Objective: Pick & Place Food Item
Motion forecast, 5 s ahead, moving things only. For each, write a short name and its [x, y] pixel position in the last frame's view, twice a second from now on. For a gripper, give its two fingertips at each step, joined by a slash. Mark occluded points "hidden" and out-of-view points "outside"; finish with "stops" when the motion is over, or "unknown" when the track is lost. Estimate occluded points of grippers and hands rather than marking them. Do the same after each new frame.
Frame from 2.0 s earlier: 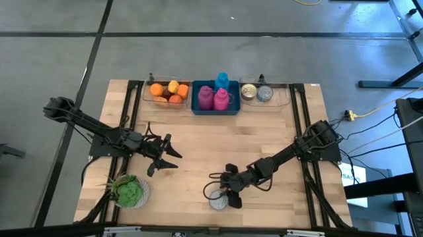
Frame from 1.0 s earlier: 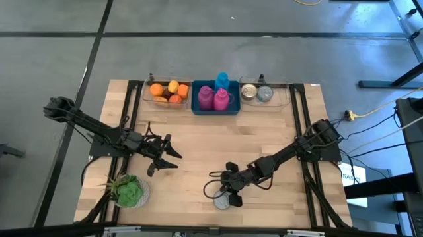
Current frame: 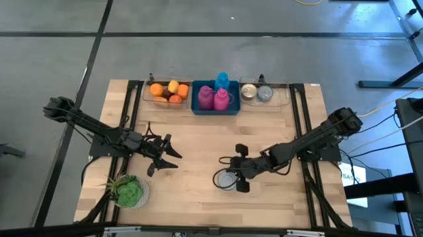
silver tin can: [227, 180] [231, 165] [238, 155] [246, 148] [251, 134] [255, 115] [260, 98] [258, 93] [256, 98] [255, 101] [254, 101]
robot's right gripper: [226, 170]/[226, 170] [229, 156]/[229, 156] [238, 145]/[238, 145] [246, 140]/[246, 140] [255, 127]/[255, 127] [259, 107]/[259, 107] [265, 91]/[265, 91] [264, 86]/[264, 86] [262, 92]/[262, 92] [262, 98]/[262, 98] [261, 100]/[262, 99]

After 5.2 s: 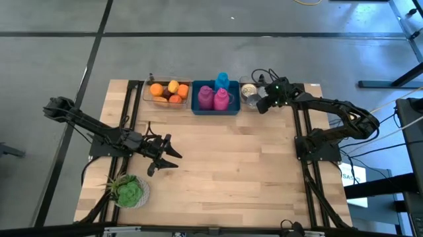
robot's left gripper: [181, 158]/[178, 166] [182, 157]/[178, 165] [174, 138]/[173, 146] [165, 130]/[165, 132] [162, 129]/[162, 129] [166, 127]/[166, 127] [167, 126]/[167, 126] [167, 126]/[167, 126] [168, 130]/[168, 130] [167, 128]/[167, 128] [167, 126]/[167, 126]
robot's right gripper: [259, 101]/[262, 99] [256, 94]/[263, 89] [259, 86]/[263, 82] [261, 101]/[261, 100] [268, 112]/[268, 112] [269, 122]/[269, 122] [266, 126]/[266, 126] [266, 127]/[266, 127] [266, 133]/[266, 133] stops

